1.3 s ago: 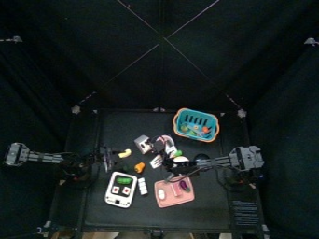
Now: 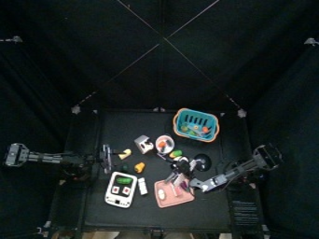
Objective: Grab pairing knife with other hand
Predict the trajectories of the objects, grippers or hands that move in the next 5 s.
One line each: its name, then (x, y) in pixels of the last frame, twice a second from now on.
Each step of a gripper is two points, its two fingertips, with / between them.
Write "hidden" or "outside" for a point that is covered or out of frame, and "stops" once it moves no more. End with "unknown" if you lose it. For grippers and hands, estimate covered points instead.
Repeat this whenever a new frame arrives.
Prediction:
paring knife with black handle: (165, 159) (165, 165) (164, 167) (165, 163) (164, 163) (162, 165) (161, 168) stops
left gripper: (125, 153)/(123, 163) (127, 161)/(125, 170) (131, 168)/(129, 175) (137, 168)/(135, 176) (138, 168)/(136, 177) (141, 167)/(139, 176) (144, 167)/(143, 175) (147, 168)/(146, 173) (150, 169)/(150, 172) stops
right gripper: (166, 161)/(167, 160) (168, 167)/(169, 166) (167, 168)/(168, 167) (168, 165)/(169, 163) (167, 164)/(167, 162) (165, 167)/(165, 165) (163, 169)/(163, 167) (163, 170)/(163, 168) (163, 170)/(163, 169) (164, 171)/(164, 169) (166, 171)/(167, 168)

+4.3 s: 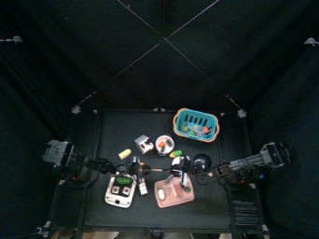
right gripper: (163, 171)/(163, 169) (165, 171)/(166, 168) (167, 171)/(169, 168) (169, 171)/(171, 167) (171, 171)/(172, 167) (175, 171)/(177, 166) (177, 170)/(181, 164) (173, 171)/(176, 163) (169, 175)/(171, 166) (167, 174)/(169, 167) (165, 174)/(166, 168)

